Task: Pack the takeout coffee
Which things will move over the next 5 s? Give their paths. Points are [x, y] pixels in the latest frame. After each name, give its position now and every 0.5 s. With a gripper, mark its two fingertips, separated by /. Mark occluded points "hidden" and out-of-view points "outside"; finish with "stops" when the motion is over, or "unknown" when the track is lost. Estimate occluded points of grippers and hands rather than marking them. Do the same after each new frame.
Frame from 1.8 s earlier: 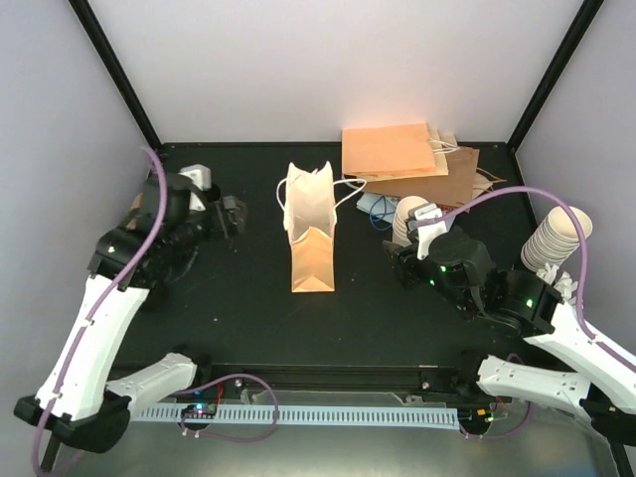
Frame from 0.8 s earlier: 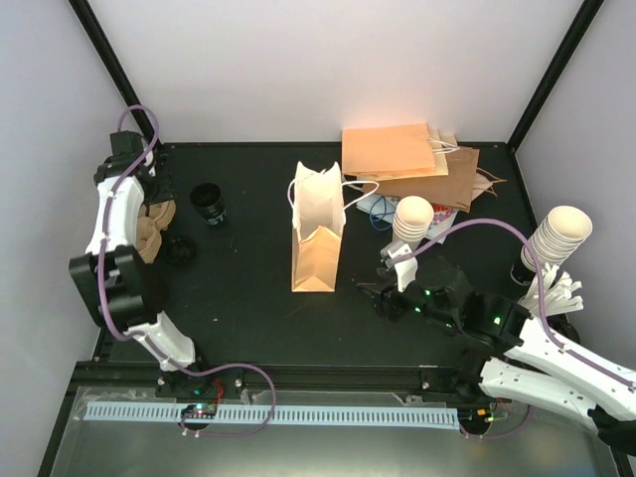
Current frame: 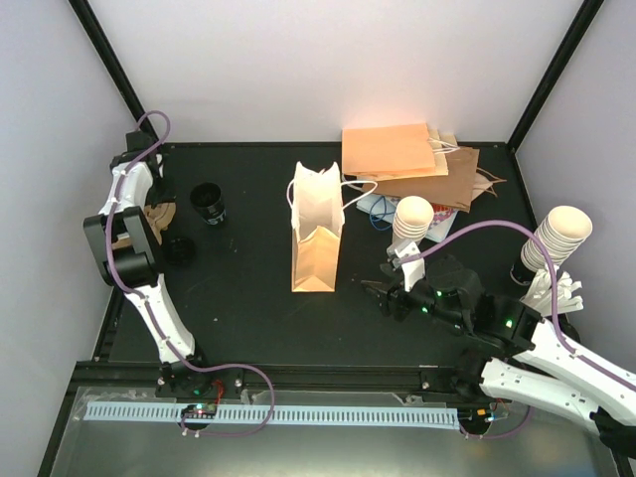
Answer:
brown pulp cup carrier: [145, 227] [145, 227] [145, 226] [146, 226] [150, 227] [165, 236] [190, 238] [230, 230] [249, 227] stops
robot's left gripper: [149, 202]/[166, 200] [158, 206]/[168, 205] [158, 204]/[164, 203] [151, 199]/[155, 198] [136, 194]/[139, 194] [122, 191]/[125, 190] [167, 226]/[172, 225] [209, 265]/[229, 261] [219, 247]/[251, 229] [235, 243]/[261, 225] [240, 239]/[258, 222]
robot's right gripper: [362, 284]/[381, 267] [362, 284]/[381, 267] [361, 285]/[380, 268] [360, 286]/[379, 268] [360, 286]/[379, 268] [361, 284]/[380, 267] [364, 281]/[383, 264] [368, 282]/[388, 267] [375, 284]/[396, 270] stops

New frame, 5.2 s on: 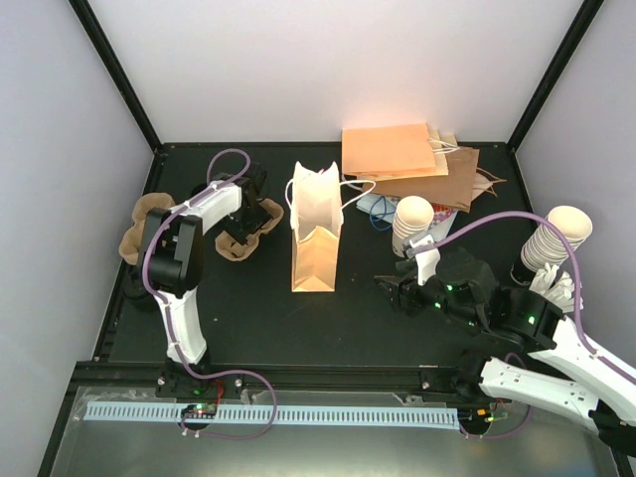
brown pulp cup carrier: [249, 230] [248, 232] [247, 234] [248, 234] [248, 235] [246, 238] [245, 240] [245, 240] [244, 238] [236, 226] [226, 184]
robot's left gripper: [243, 242]/[258, 227] [243, 240]/[254, 229] [230, 247]/[244, 232] [208, 266]/[225, 251] [218, 263]/[229, 253] [210, 252]/[215, 247] [193, 253]/[201, 246] [201, 271]/[213, 259] [219, 265]/[222, 262] [207, 248]/[208, 247] [181, 207]/[182, 207]
robot's right gripper: [376, 279]/[397, 265] [376, 279]/[397, 265] [375, 280]/[396, 265] [375, 280]/[396, 265] [373, 280]/[394, 266] [371, 281]/[392, 266] [363, 282]/[384, 266] stops

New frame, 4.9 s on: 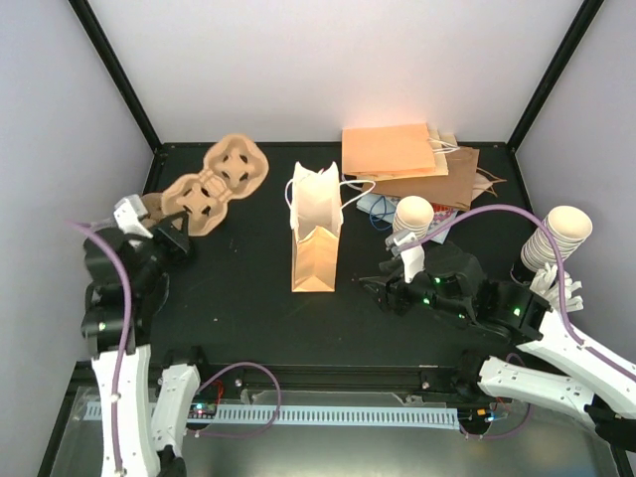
brown pulp cup carrier: [215, 185] [300, 175] [369, 271] [379, 313] [379, 317] [379, 319] [376, 318] [375, 318] [375, 316] [377, 305] [375, 320]
robot's left gripper: [184, 214]/[185, 213] [260, 188]/[260, 188] [327, 260]/[328, 261] [333, 318]/[336, 317] [335, 328]/[351, 323] [319, 318]/[345, 311] [269, 273]/[294, 268] [250, 269]/[276, 266] [247, 265]/[273, 263] [249, 249]/[278, 250] [263, 220]/[298, 220]
robot's right gripper: [360, 282]/[381, 266] [397, 254]/[423, 242] [489, 234]/[526, 235] [398, 282]/[427, 273] [377, 320]/[404, 315] [370, 320]/[396, 315] [367, 320]/[390, 314] [367, 319]/[386, 314] [365, 316]/[381, 312] [374, 291]/[391, 286] [379, 276]/[405, 266]

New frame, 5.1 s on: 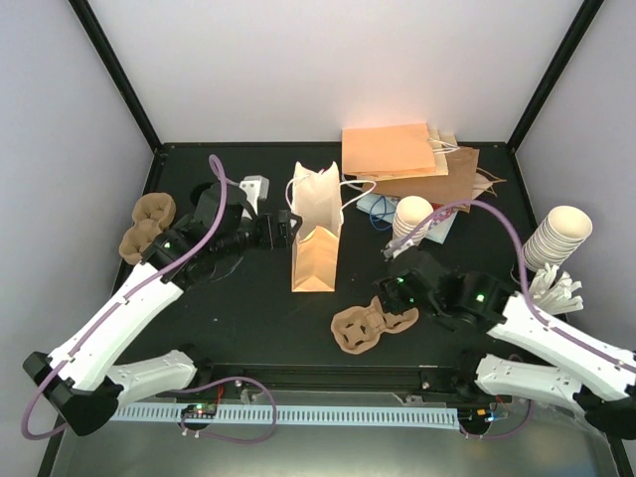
open paper bag with white handles: [316, 228] [316, 228] [316, 228] [315, 228] [313, 228] [308, 228] [303, 234] [298, 241] [300, 249] [303, 257] [305, 260]
brown pulp cup carrier: [375, 323] [375, 323] [375, 323] [373, 322] [372, 318] [371, 298] [348, 275] [323, 251] [305, 262] [305, 260] [313, 256]
robot's left gripper: [264, 219]/[300, 220] [266, 210]/[301, 206] [273, 207]/[302, 202] [270, 205]/[299, 201] [269, 206]/[296, 204] [273, 207]/[289, 207] [281, 206]/[281, 206] [286, 218]/[286, 218] [288, 227]/[288, 227] [289, 234]/[289, 234] [289, 238]/[289, 238]
robot's right gripper: [374, 286]/[401, 275] [363, 302]/[400, 289] [361, 317]/[387, 305] [364, 326]/[384, 317] [365, 319]/[378, 313] [366, 300]/[380, 295] [372, 259]/[384, 251] [327, 241]/[336, 229] [304, 259]/[310, 251] [307, 255]/[313, 246] [323, 243]/[332, 235]

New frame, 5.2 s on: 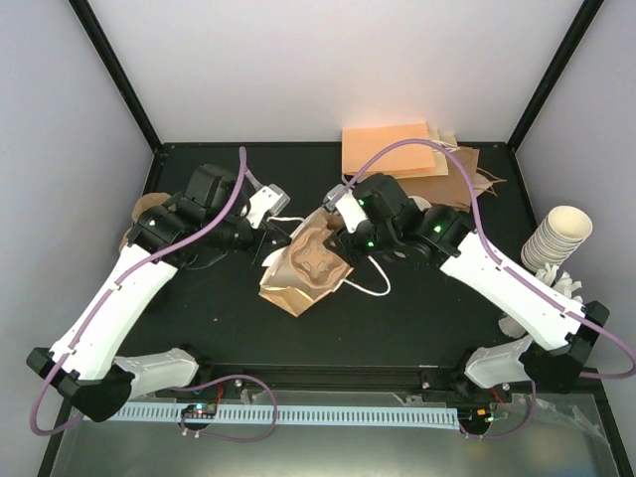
open paper bag with white handles: [306, 261] [309, 264] [312, 267] [314, 271] [316, 275] [318, 271] [320, 270] [314, 277] [311, 280] [308, 281] [302, 285]
brown pulp cup carrier: [315, 255] [317, 269] [316, 277] [315, 284] [314, 291] [315, 287] [318, 282] [311, 286] [306, 287] [304, 288] [298, 292]
robot's left gripper: [289, 241]/[289, 241] [295, 243]/[295, 243] [303, 243]/[303, 243] [310, 248]/[310, 248] [309, 253]/[309, 253] [314, 255]/[314, 255] [318, 256]/[318, 256] [318, 252]/[325, 259] [276, 228]/[302, 250] [239, 255]/[267, 248] [253, 252]/[277, 244]
robot's right gripper: [326, 244]/[335, 236] [326, 261]/[336, 251] [321, 277]/[330, 268] [320, 283]/[329, 275] [316, 286]/[325, 278] [316, 282]/[325, 274] [318, 276]/[328, 267] [313, 280]/[320, 271] [311, 286]/[317, 278] [309, 287]/[315, 279] [305, 287]/[311, 279]

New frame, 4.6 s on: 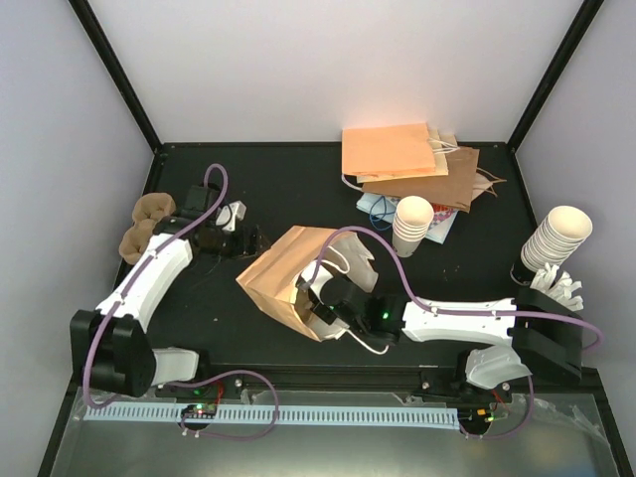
open paper bag with white handles: [307, 281] [300, 287] [299, 291] [302, 295] [302, 297] [301, 298] [302, 303] [303, 310] [305, 317] [301, 313] [306, 321]
brown pulp cup carrier: [303, 288] [297, 294] [295, 297] [297, 299] [297, 300] [295, 300] [296, 304] [298, 309] [300, 314] [297, 309] [302, 314]
robot's left gripper: [242, 253]/[269, 246] [259, 252]/[281, 244] [276, 256]/[294, 247] [279, 257]/[296, 249] [281, 258]/[298, 251] [281, 258]/[298, 252] [284, 261]/[301, 255] [289, 268]/[306, 263] [295, 272]/[312, 268] [297, 271]/[313, 268] [301, 274]/[317, 271]
robot's right gripper: [308, 287]/[315, 279] [301, 291]/[308, 282] [292, 292]/[299, 282] [295, 303]/[310, 285] [291, 313]/[309, 291] [287, 300]/[307, 279] [291, 307]/[312, 285] [306, 324]/[324, 304] [299, 333]/[312, 318] [290, 310]/[302, 297] [293, 316]/[305, 300]

